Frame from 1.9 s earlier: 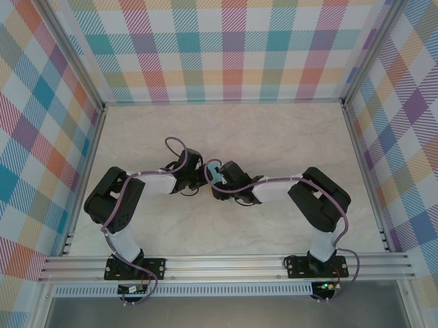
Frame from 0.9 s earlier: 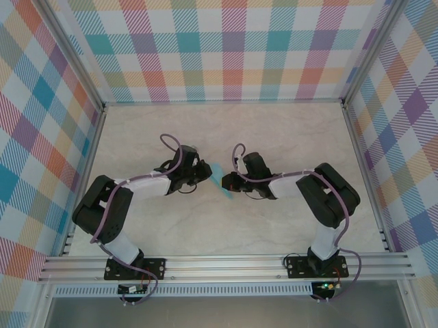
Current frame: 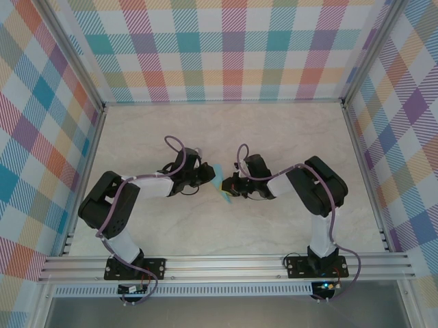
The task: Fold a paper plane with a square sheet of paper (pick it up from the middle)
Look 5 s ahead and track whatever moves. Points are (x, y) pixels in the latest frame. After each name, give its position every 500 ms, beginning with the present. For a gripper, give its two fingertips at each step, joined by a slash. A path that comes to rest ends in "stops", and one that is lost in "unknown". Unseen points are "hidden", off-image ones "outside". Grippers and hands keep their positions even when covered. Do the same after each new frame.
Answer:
robot's left gripper: (213, 174)/(214, 174) (215, 176)/(216, 175) (217, 178)/(218, 178) (218, 180)/(218, 180) (218, 180)/(219, 180) (219, 180)/(219, 180) (218, 180)/(219, 180) (218, 175)/(221, 174) (219, 175)/(222, 174) (220, 178)/(222, 178) (220, 180)/(222, 179)
robot's right gripper: (220, 189)/(220, 189) (222, 187)/(222, 187) (223, 186)/(223, 186) (223, 187)/(223, 187) (223, 186)/(224, 187) (225, 187)/(228, 189) (226, 191)/(227, 192) (229, 195)/(229, 195) stops

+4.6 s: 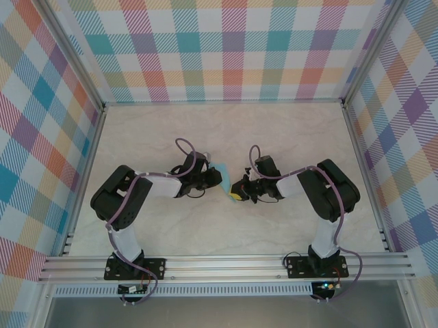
robot's left gripper: (220, 179)/(221, 178) (221, 179)/(222, 179) (222, 179)/(223, 179) (222, 179)/(223, 179) (222, 178)/(223, 178) (224, 179)/(228, 178) (228, 184)/(230, 183) stops
robot's right gripper: (229, 194)/(229, 194) (229, 195)/(229, 195) (228, 194)/(229, 195) (230, 195)/(231, 196) (232, 196)/(232, 196) (233, 193)/(233, 193) (233, 193)/(233, 193) (233, 192)/(233, 192) (239, 195)/(241, 196) (235, 192)/(238, 193) (235, 195)/(239, 196)

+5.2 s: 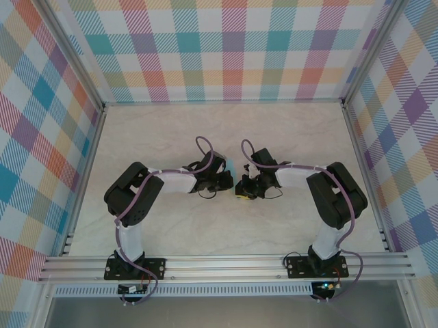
robot's left gripper: (231, 184)/(232, 184) (230, 184)/(232, 184) (231, 185)/(233, 185) (233, 185)/(235, 185) (233, 187)/(234, 187) (233, 186)/(234, 186) (233, 186)/(234, 185) (233, 186)/(234, 185) (233, 184)/(236, 183) (233, 178)/(236, 177) (228, 170)/(232, 170)

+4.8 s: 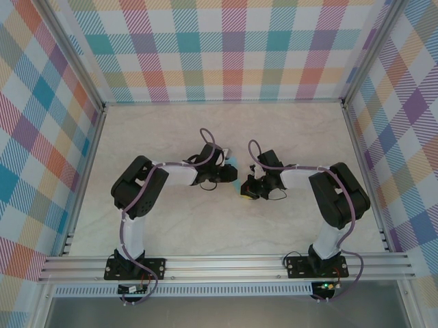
light blue folded paper plane: (233, 174) (233, 174) (233, 174) (233, 174) (233, 174) (233, 174) (233, 174) (237, 172) (239, 180) (235, 188) (233, 189)
robot's left gripper: (233, 175)/(236, 175) (226, 165)/(229, 165) (218, 155)/(221, 155) (202, 149)/(208, 148) (199, 170)/(217, 168) (219, 176)/(235, 176) (228, 177)/(232, 176) (228, 172)/(228, 172) (229, 179)/(230, 179) (227, 188)/(227, 188) (224, 190)/(225, 190)
robot's right gripper: (241, 195)/(241, 195) (242, 196)/(242, 196) (243, 198)/(243, 198) (241, 192)/(247, 194) (254, 172)/(274, 177) (269, 173)/(291, 181) (269, 175)/(291, 183) (266, 176)/(287, 183) (261, 175)/(279, 182) (243, 188)/(257, 190) (232, 193)/(240, 193)

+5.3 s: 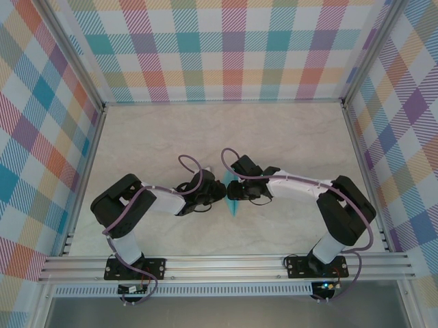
light blue folded paper plane: (233, 189) (233, 190) (232, 189) (232, 189) (231, 186) (228, 175) (225, 170) (222, 165) stops
robot's left gripper: (224, 190)/(225, 189) (223, 190)/(225, 189) (203, 179)/(211, 175) (193, 187)/(202, 182) (189, 189)/(199, 183) (172, 196)/(188, 187) (162, 199)/(181, 189) (160, 200)/(180, 190) (154, 184)/(176, 175) (126, 174)/(151, 164) (127, 175)/(151, 170)
robot's right gripper: (231, 195)/(239, 194) (233, 197)/(237, 197) (235, 194)/(237, 194) (232, 197)/(236, 197) (231, 198)/(233, 197) (229, 180)/(229, 180) (222, 171)/(224, 171) (220, 172)/(224, 171) (223, 147)/(246, 145) (293, 152)/(319, 158) (297, 163)/(321, 166)

